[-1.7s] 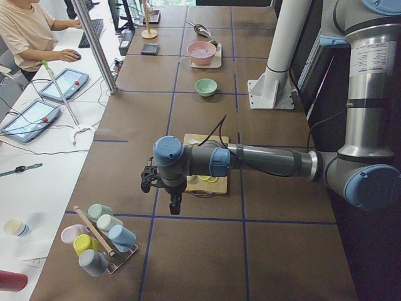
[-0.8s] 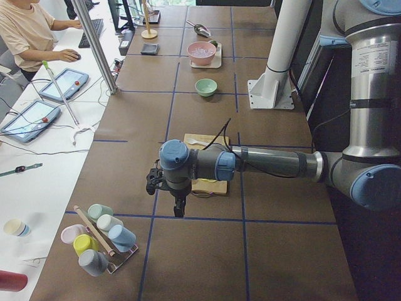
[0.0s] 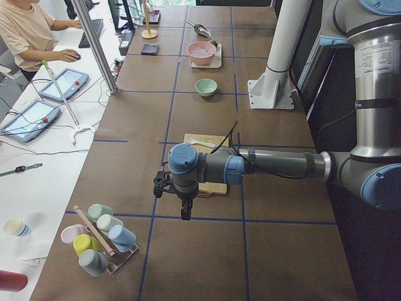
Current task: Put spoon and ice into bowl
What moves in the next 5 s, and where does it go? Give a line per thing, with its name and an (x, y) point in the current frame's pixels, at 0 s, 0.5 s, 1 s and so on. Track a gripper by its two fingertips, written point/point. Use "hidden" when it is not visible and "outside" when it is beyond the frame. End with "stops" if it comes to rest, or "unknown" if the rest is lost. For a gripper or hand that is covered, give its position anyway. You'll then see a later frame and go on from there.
white spoon: (200, 144) hidden hidden hidden hidden (200, 144) (200, 142) (199, 133) (211, 97) (213, 88) (212, 86)
robot's left gripper: (188, 216)/(191, 194) (187, 201)/(191, 180) (184, 159)/(190, 143) (192, 147)/(198, 135) (195, 147)/(201, 136) (195, 148)/(201, 139) (198, 146)/(199, 144) (198, 130)/(198, 128) (210, 98)/(210, 97) (216, 85)/(216, 83) (212, 85)/(213, 83)

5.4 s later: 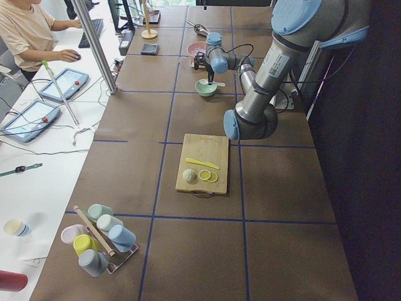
robot's left gripper: (211, 85)/(211, 84) (209, 88)/(210, 81) (206, 86)/(207, 77) (204, 101)/(205, 91) (205, 114)/(204, 103) stops
robot's right gripper: (206, 9)/(203, 5) (207, 10)/(203, 6) (202, 12)/(200, 8) (198, 27)/(200, 23) (199, 44)/(204, 39) (201, 50)/(206, 43) (202, 52)/(207, 44) (203, 53)/(208, 46) (204, 54)/(208, 48) stops

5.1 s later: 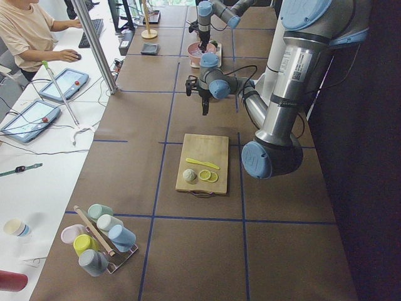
clear ice cube: (203, 52) (200, 54) hidden hidden hidden hidden hidden hidden hidden (206, 88) (206, 88)
robot's left gripper: (205, 115)/(205, 103) (205, 115)/(205, 103) (205, 115)/(205, 102) (205, 114)/(205, 102) (205, 114)/(205, 101) (206, 111)/(205, 98) (207, 114)/(206, 101) (208, 124)/(208, 111) (195, 139)/(200, 126) (184, 163)/(192, 148) (186, 195)/(194, 177)
robot's right gripper: (204, 53)/(206, 50) (200, 52)/(202, 50) (204, 62)/(206, 61) (205, 78)/(207, 77) (206, 81)/(208, 79) (199, 77)/(205, 74) (193, 52)/(200, 50) (195, 37)/(198, 33) (199, 20)/(200, 15) (201, 10)/(201, 5) (202, 5)/(201, 1)

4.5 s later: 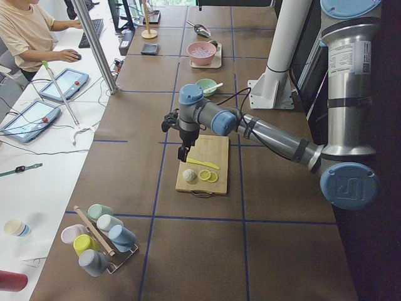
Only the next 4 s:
robot's left gripper: (184, 163)/(192, 148) (186, 195)/(194, 177) (190, 206)/(194, 185) (195, 208)/(199, 186) (199, 222)/(200, 199) (198, 222)/(199, 199) (195, 228)/(197, 205) stops

